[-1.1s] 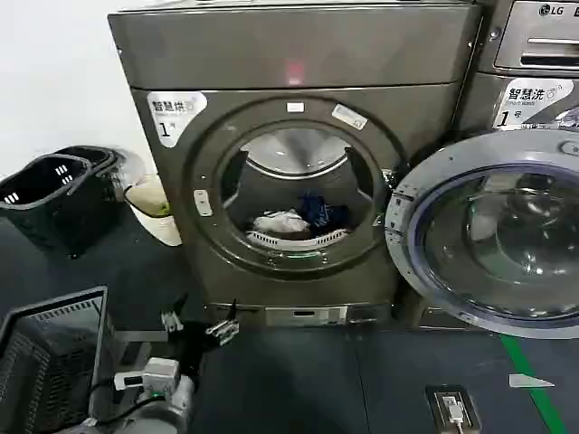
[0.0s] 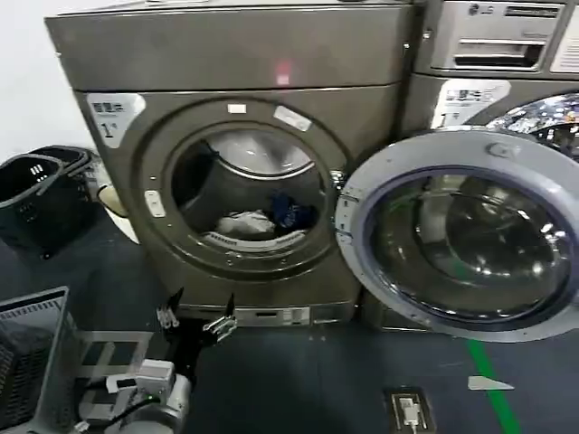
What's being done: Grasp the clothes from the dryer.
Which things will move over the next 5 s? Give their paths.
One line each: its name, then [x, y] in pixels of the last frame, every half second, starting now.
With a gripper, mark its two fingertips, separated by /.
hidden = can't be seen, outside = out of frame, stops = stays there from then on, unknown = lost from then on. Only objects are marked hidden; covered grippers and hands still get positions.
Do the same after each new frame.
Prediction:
white cloth: [245, 224] [237, 224] [235, 238] [232, 253] stops
robot's left gripper: [190, 290]/[229, 295] [191, 286]/[230, 292] [192, 283]/[232, 290] [191, 282]/[230, 289] [197, 246]/[234, 251] [218, 204]/[250, 207] [233, 178]/[261, 181] [249, 188]/[272, 195] [275, 211]/[286, 232] [247, 231]/[245, 255] [233, 249]/[230, 272]

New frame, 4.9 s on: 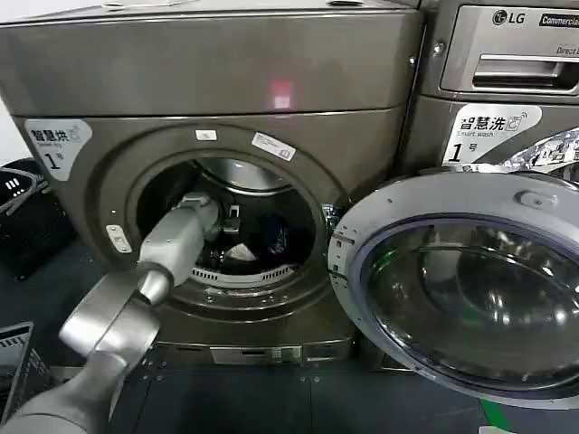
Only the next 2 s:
white cloth: [232, 253] [233, 255] [238, 253] [253, 236] [266, 216]
robot's left gripper: [235, 244]/[231, 267] [235, 267]/[234, 269] [232, 268]/[232, 268] [250, 242]/[250, 242] [266, 195]/[266, 195]

